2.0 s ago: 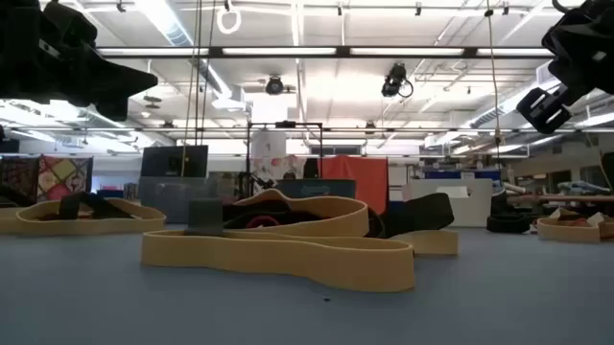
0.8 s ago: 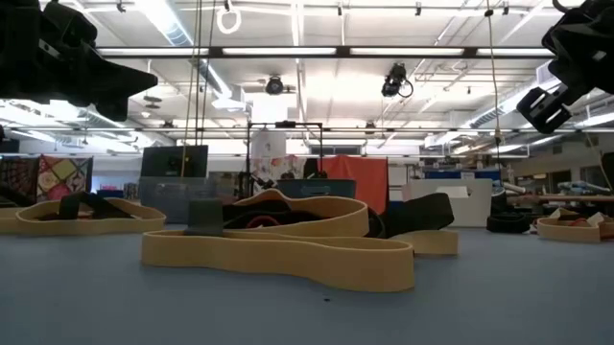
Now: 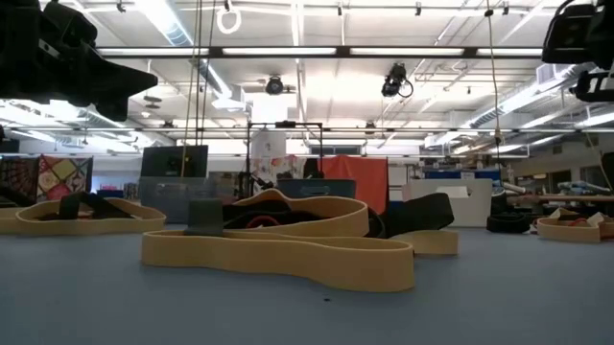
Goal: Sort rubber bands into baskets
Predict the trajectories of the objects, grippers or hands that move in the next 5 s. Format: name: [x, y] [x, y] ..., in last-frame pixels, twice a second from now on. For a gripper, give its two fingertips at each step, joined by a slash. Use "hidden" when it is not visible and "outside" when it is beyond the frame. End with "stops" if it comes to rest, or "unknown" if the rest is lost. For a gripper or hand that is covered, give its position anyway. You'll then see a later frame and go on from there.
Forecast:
wide tan rubber band: [91, 218] [91, 218] [91, 218] [91, 218] [91, 218] [91, 218] [91, 218] [91, 218] [147, 195] [161, 143] [185, 144]
wide black rubber band: [87, 209] [87, 209] [87, 209] [87, 209] [87, 209] [87, 209] [87, 209] [87, 209] [93, 214] [98, 217] [98, 217]
robot's left gripper: [154, 81]/[153, 81] [154, 81]/[153, 81] [154, 60]/[154, 59] [156, 58]/[155, 58] [167, 121]/[167, 114] [163, 174]/[165, 172] [151, 209]/[150, 210] [152, 217]/[151, 219] [187, 163]/[187, 163] [182, 119]/[182, 119] [200, 120]/[200, 120]
robot's right gripper: outside outside [521, 1]/[518, 5] [485, 46]/[483, 49] [473, 81]/[472, 84] [471, 97]/[471, 99] [463, 116]/[463, 121] [453, 110]/[453, 120] [451, 114]/[451, 116] [450, 131]/[450, 132] [447, 129]/[447, 130]

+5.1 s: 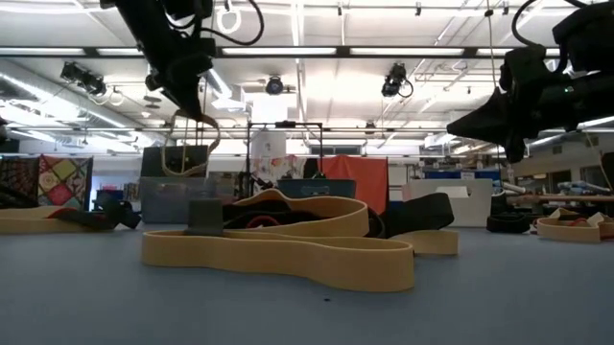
wide tan rubber band: [190, 145] [195, 156] [189, 186] [183, 200] [179, 208] stops
wide tan rubber band: [40, 219] [40, 219] [40, 219] [40, 219] [40, 219] [40, 219] [40, 219] [67, 206] [129, 169] [102, 196] [80, 218]
thin red rubber band: [73, 215] [73, 215] [73, 215] [73, 215] [73, 215] [73, 215] [73, 215] [89, 210] [125, 198] [83, 213] [50, 224]
wide black rubber band: [98, 217] [98, 217] [98, 217] [98, 217] [98, 217] [98, 217] [98, 217] [109, 217] [129, 218] stops
robot's left gripper: [202, 121]/[202, 121] [200, 134]/[200, 134] [191, 163]/[194, 165] [174, 165]/[180, 167] [128, 154]/[131, 152] [85, 209]/[86, 210] [79, 225]/[79, 226] [104, 208]/[104, 208] [122, 144]/[122, 144] [95, 182]/[95, 182] [134, 201]/[134, 198]
robot's right gripper: [447, 130]/[447, 130] [447, 135]/[447, 135] [447, 148]/[447, 149] [446, 145]/[446, 149] [445, 143]/[446, 147] [444, 136]/[444, 141] [444, 136]/[444, 140] [444, 138]/[444, 138] [444, 140]/[444, 140] stops

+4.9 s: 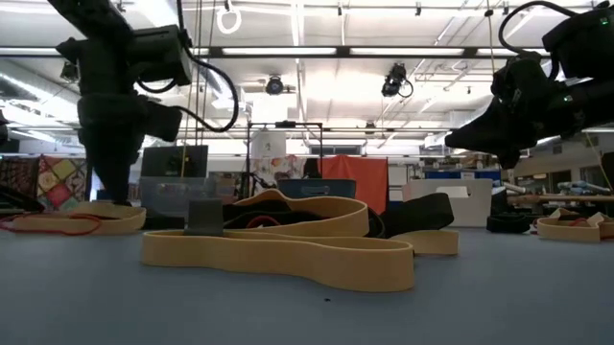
wide tan rubber band: [81, 218] [79, 218] [79, 218] [90, 207] [102, 196] [188, 158] [190, 159] [82, 129] [175, 158] [195, 161] [193, 178]
thin red rubber band: [50, 224] [50, 223] [50, 223] [47, 223] [45, 222] [144, 211] [161, 209] [67, 234] stops
robot's left gripper: [121, 204]/[121, 202] [148, 198]/[141, 197] [145, 207]/[136, 208] [134, 222]/[132, 223] [158, 173]/[158, 173] [204, 122]/[204, 122] [200, 127]/[200, 127] [134, 109]/[134, 108] [180, 127]/[180, 127] [208, 128]/[208, 128] [202, 155]/[202, 155]

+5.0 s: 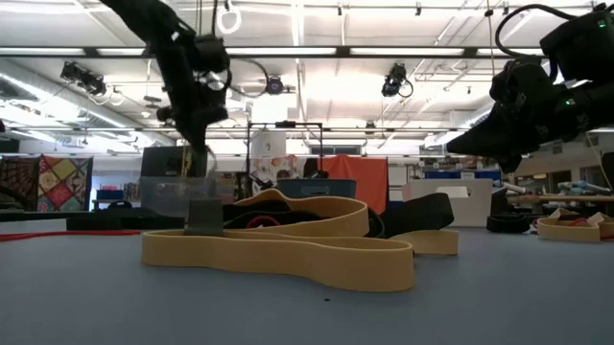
wide tan rubber band: [193, 178] [186, 192] [182, 200] stops
robot's left gripper: [202, 155]/[202, 155] [196, 176]/[197, 176] [194, 174]/[202, 177] [200, 161]/[207, 163] [192, 135]/[191, 132] [131, 98]/[115, 82] [111, 143]/[85, 129] [149, 122]/[138, 95] [149, 116]/[142, 88] [115, 112]/[101, 78] outside
robot's right gripper: [447, 148]/[447, 149] [447, 149]/[447, 149] [449, 152]/[449, 152] [450, 153]/[450, 153] [449, 150]/[449, 151] [442, 134]/[442, 135] [440, 135]/[441, 137] [441, 136]/[441, 138] [439, 128]/[439, 129] stops

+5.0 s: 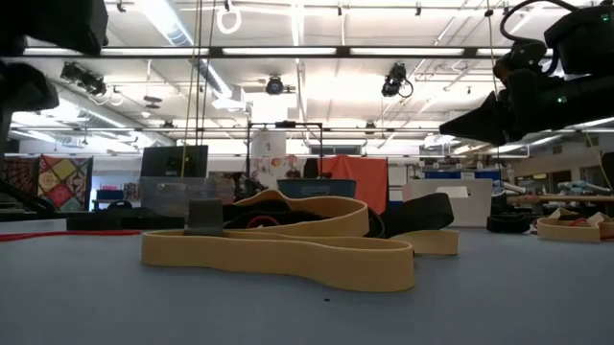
wide tan rubber band: hidden [1, 228] [5, 194] [51, 172] [108, 154] [165, 136] [177, 136] [193, 159] [191, 184] [186, 193] [183, 197]
robot's left gripper: outside outside outside [48, 113]/[48, 113] [115, 104]/[116, 104] [169, 95]/[169, 95] [198, 105]/[198, 105] [205, 130]/[205, 130] [193, 164]/[194, 165] [194, 166]/[202, 169] [216, 116]/[226, 115]
robot's right gripper: [439, 130]/[439, 131] [442, 135]/[442, 136] [442, 133]/[442, 134] [442, 132]/[442, 132] [440, 122]/[439, 122] [439, 120]/[439, 120] [435, 114]/[435, 114] [434, 119]/[434, 119] [434, 126]/[434, 127] [424, 122]/[424, 122] [425, 78]/[425, 79]

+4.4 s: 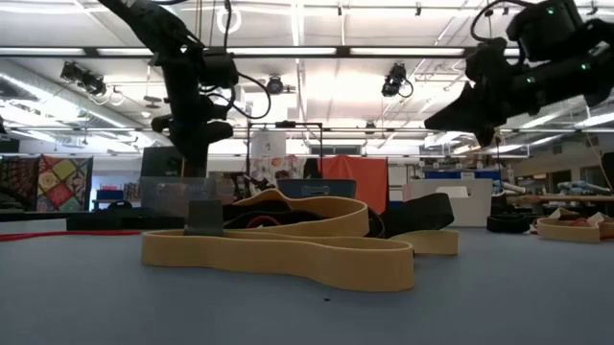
wide tan rubber band: [186, 193] [183, 196] [181, 199] stops
wide tan rubber band: hidden hidden hidden hidden hidden hidden hidden hidden hidden [7, 179] [55, 161]
robot's left gripper: [195, 167]/[202, 169] [215, 125]/[224, 125] [223, 105]/[233, 104] [227, 105]/[236, 103] [219, 111]/[226, 109] [156, 123]/[156, 117] [77, 163]/[58, 151] outside outside outside [71, 83]/[71, 82]
robot's right gripper: [425, 125]/[425, 125] [422, 82]/[422, 84] [433, 85]/[434, 86] [425, 110]/[425, 111] [407, 107]/[408, 107] [402, 143]/[403, 144] [405, 146]/[405, 148] [404, 145]/[405, 147] [406, 146]/[406, 149] [406, 147]/[406, 148] [414, 160]/[414, 161]

